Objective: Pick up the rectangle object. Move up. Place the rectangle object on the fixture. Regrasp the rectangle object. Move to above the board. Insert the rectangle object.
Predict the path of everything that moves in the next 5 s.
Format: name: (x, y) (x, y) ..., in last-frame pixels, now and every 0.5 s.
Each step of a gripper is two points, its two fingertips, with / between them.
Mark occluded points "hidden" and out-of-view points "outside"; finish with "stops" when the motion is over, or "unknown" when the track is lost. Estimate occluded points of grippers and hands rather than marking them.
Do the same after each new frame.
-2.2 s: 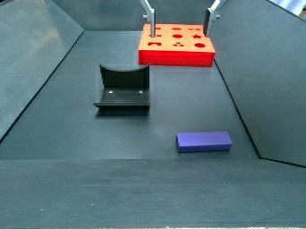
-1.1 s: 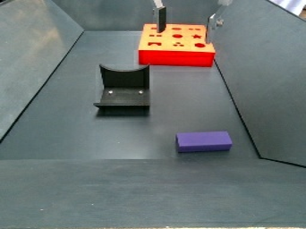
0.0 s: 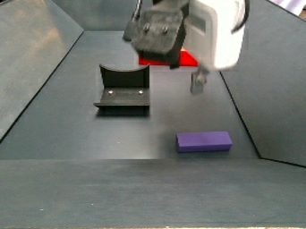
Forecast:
purple rectangular block: (204, 142) (204, 142) (204, 142) (204, 142) (205, 142) (208, 139) (211, 137) (214, 134) (216, 124) (220, 111) (228, 87)
gripper: (175, 70)/(194, 91) (180, 84)/(192, 109) (183, 103)/(192, 132) (182, 112)/(190, 141) (181, 115)/(189, 145) (182, 120)/(190, 150) (185, 128)/(188, 141) (189, 130)/(193, 143) (187, 123)/(191, 136) (191, 108)/(195, 122) (194, 87)/(200, 100)

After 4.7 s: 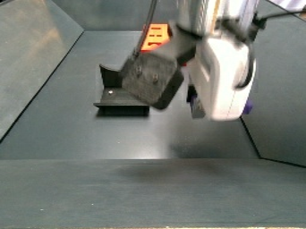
purple rectangular block: (221, 105) (233, 75) (218, 54) (189, 41) (161, 33) (143, 26) (126, 17) (121, 16) hidden hidden hidden
gripper: (192, 101)/(197, 114) (197, 75)/(203, 88) (197, 52)/(205, 64) (160, 43)/(170, 51) (140, 37)/(153, 43) (128, 36)/(144, 40) (111, 30)/(131, 33) (111, 29)/(131, 29) (114, 47)/(133, 46) (117, 75)/(133, 75) (116, 97)/(131, 97)

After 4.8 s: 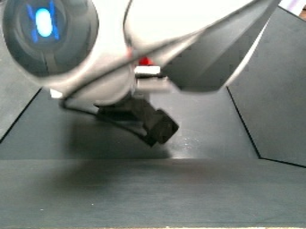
gripper: (116, 89)/(132, 89) (110, 96)/(137, 96) (103, 81)/(138, 82) (98, 58)/(137, 59) (100, 21)/(139, 20) (100, 8)/(140, 6) (100, 10)/(140, 7) (100, 9)/(142, 7) (101, 8)/(143, 6) (100, 7)/(143, 3) (102, 18)/(144, 14)

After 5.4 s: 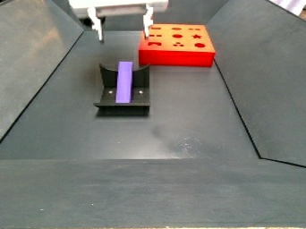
purple rectangular block: (124, 82) (124, 82) (125, 79) (125, 76) (123, 53) (122, 23) (123, 4) hidden hidden hidden hidden
gripper: (106, 44)/(145, 41) (108, 67)/(144, 65) (108, 78)/(143, 76) (119, 79)/(134, 78) (116, 52)/(133, 52) (115, 26)/(133, 25) outside outside outside outside outside

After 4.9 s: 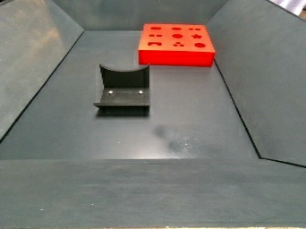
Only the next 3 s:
purple rectangular block: hidden hidden (154, 1) (153, 7) (154, 11) (156, 15) (155, 19)
gripper: outside outside outside (146, 1)/(157, 1) (148, 10)/(159, 10) (150, 11)/(161, 10) (149, 14)/(159, 14)

